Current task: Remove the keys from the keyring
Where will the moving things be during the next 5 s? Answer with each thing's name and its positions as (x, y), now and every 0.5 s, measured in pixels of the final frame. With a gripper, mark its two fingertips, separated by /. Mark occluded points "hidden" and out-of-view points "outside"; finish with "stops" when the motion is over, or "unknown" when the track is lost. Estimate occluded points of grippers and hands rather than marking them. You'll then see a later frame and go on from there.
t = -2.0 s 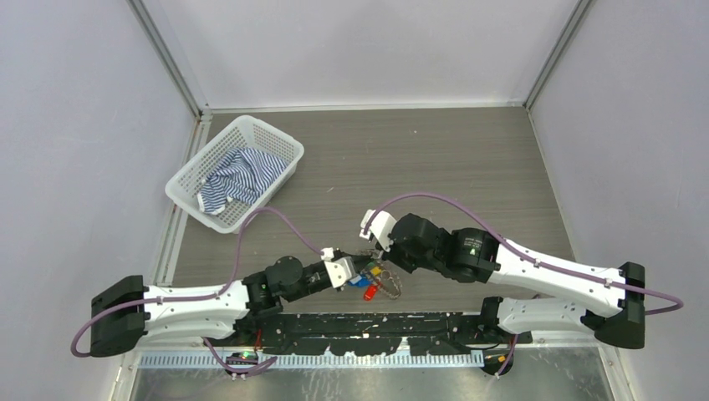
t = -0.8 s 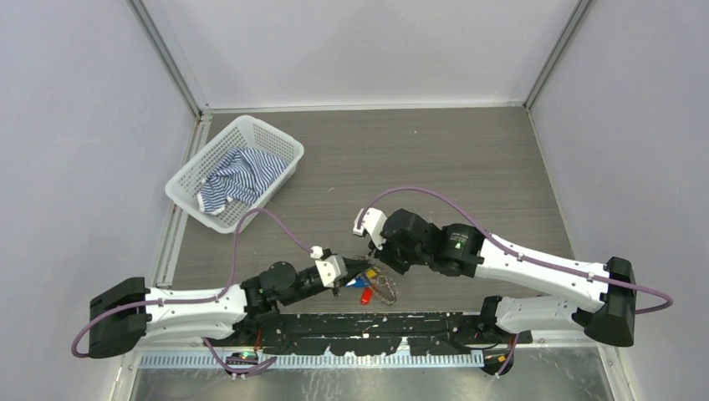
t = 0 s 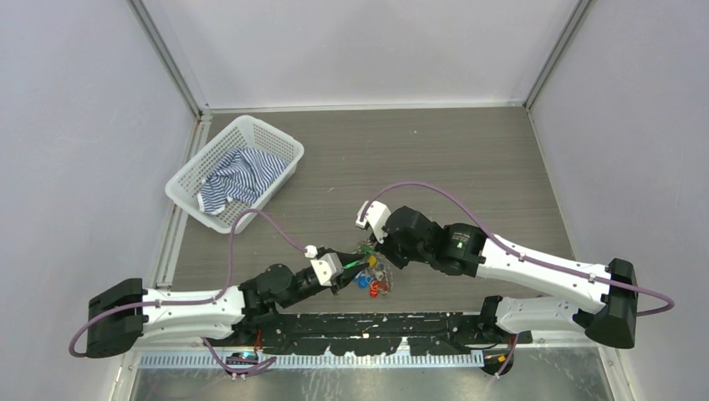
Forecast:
robot's left gripper: (366, 255)/(369, 262) (368, 250)/(369, 253) (370, 248)/(372, 252) (373, 245)/(374, 246) (371, 246)/(371, 246) (366, 246)/(370, 252) (368, 245)/(371, 251) (373, 243)/(375, 247) (373, 243)/(373, 244) (370, 246)/(370, 246) (367, 240)/(371, 245)

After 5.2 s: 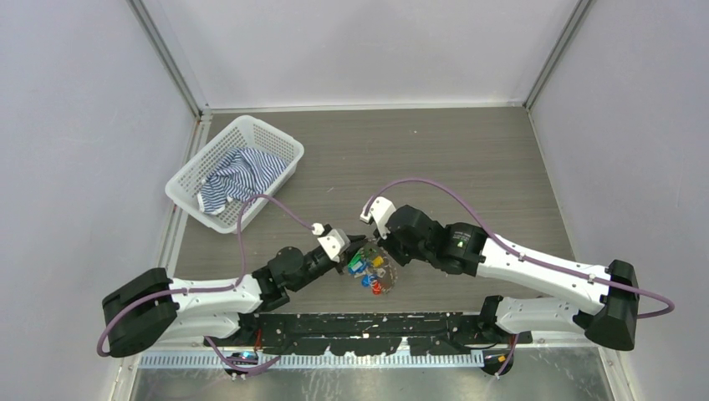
keyring with coloured key tags: (372, 269) (373, 269) (374, 269) (375, 269) (375, 269) (376, 267) (373, 268) (372, 270) (370, 269) (359, 236) (350, 218)
robot's left gripper: (366, 237)/(368, 239) (372, 245)/(373, 247) (373, 247)/(374, 250) (374, 243)/(376, 246) (376, 239)/(378, 243) (374, 240)/(375, 241) (371, 243)/(371, 244) (370, 243)/(371, 244) (367, 241)/(367, 242) (349, 206)/(350, 207) (334, 193)/(362, 204)
robot's right gripper: (386, 246)/(387, 245) (387, 247)/(388, 246) (387, 247)/(387, 246) (387, 247)/(387, 246) (387, 247)/(387, 246) (389, 243)/(390, 242) (389, 250)/(390, 250) (386, 258)/(387, 257) (396, 250)/(397, 249) (414, 218)/(415, 218) (410, 219)/(425, 218)

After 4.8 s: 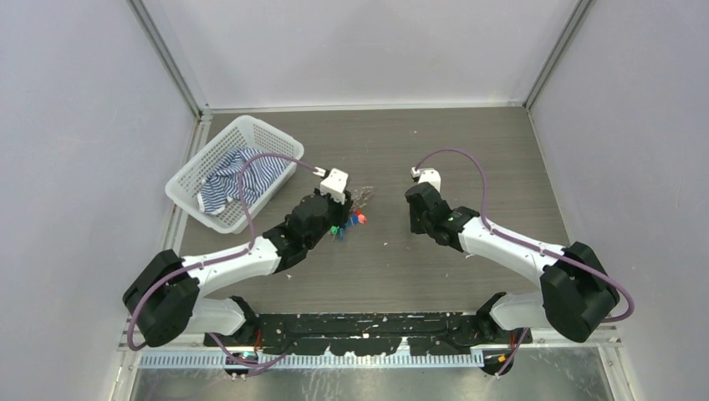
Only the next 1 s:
robot's left gripper: (344, 196)/(352, 199) (331, 188)/(362, 199) (324, 184)/(357, 195)
robot's right gripper: (415, 221)/(418, 220) (409, 209)/(439, 209) (408, 185)/(443, 188)

